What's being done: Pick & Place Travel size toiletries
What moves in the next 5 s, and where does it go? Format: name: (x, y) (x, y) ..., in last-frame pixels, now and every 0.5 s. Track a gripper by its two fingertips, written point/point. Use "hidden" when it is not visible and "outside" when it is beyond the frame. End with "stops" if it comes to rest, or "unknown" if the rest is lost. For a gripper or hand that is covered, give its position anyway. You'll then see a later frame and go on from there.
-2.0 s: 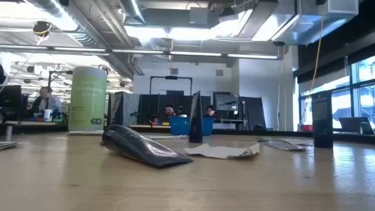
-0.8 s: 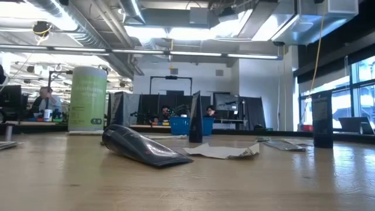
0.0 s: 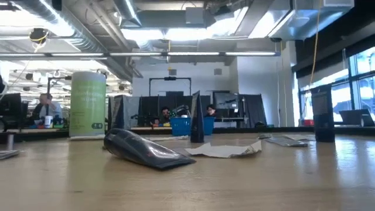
dark navy toiletry tube: (323, 114) (322, 120) (322, 120) (322, 120) (322, 120) (322, 120) (322, 120) (324, 120) (328, 120) (329, 120) (304, 98)
robot's right gripper: outside (242, 14)/(245, 18) (256, 47)/(261, 51) (278, 71)/(284, 73) (290, 80)/(298, 82) (301, 87)/(309, 89) (312, 92)/(320, 93) (318, 98)/(322, 98) (323, 102)/(323, 102) (324, 102)/(324, 102) (298, 82)/(298, 82)

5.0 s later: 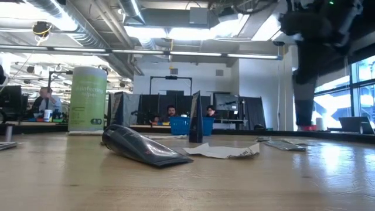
dark navy toiletry tube: (304, 98) (254, 82) (227, 80) (215, 87) (203, 95) (203, 110) (211, 118) stops
blue plastic basket: (191, 126) (191, 126) (191, 126) (191, 126) (191, 126) (191, 126) (197, 126) stops
robot's right gripper: (298, 82)/(298, 82) (251, 65)/(251, 65) (224, 56)/(224, 56) (215, 62)/(215, 62) (203, 80)/(203, 80) (204, 100)/(204, 100) (212, 107)/(212, 108) (212, 107)/(212, 107) (207, 106)/(207, 106) (209, 98)/(209, 98) (209, 107)/(209, 107)

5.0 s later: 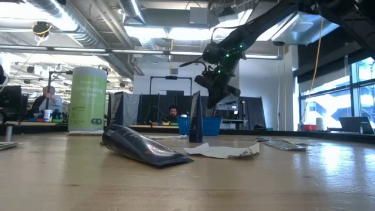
robot's right gripper: (209, 107)/(209, 107) (209, 107)/(209, 107) (209, 108)/(209, 108) (209, 108)/(209, 108) (208, 111)/(208, 111) (207, 112)/(209, 112) (207, 112)/(210, 113) (205, 106)/(209, 107) (204, 89)/(208, 91) (195, 76)/(197, 77) (190, 69)/(191, 70)

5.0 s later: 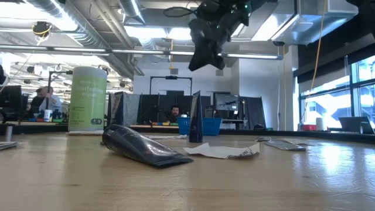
robot's right gripper: (190, 69)/(191, 70) (221, 71)/(221, 71) (249, 65)/(249, 65) (286, 92)/(285, 92) (265, 110)/(265, 110) (269, 118)/(270, 118) (271, 125)/(274, 124) (279, 132)/(287, 130) (280, 140)/(288, 137) (282, 142)/(286, 140) (287, 141)/(288, 141)

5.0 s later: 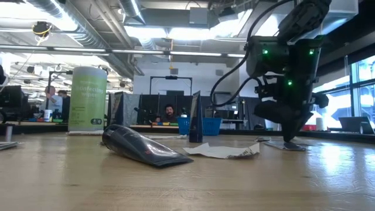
white paper scrap: (296, 141) (299, 124) (325, 108) hidden hidden hidden hidden hidden hidden hidden hidden
robot's right gripper: (287, 141)/(288, 141) (287, 123)/(287, 123) (320, 106)/(320, 106) outside outside outside outside outside outside outside outside

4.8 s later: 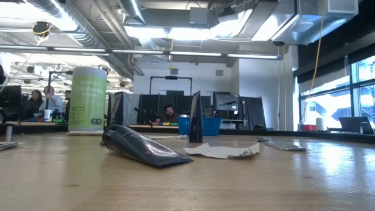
robot's left gripper: outside outside outside outside outside outside outside outside (123, 7)/outside (126, 2)/outside (123, 26)/(111, 13)
robot's right gripper: outside outside (315, 67)/(315, 67) (277, 67)/(277, 67) (261, 58)/(261, 58) (265, 61)/(265, 61) (277, 48)/(277, 50) stops

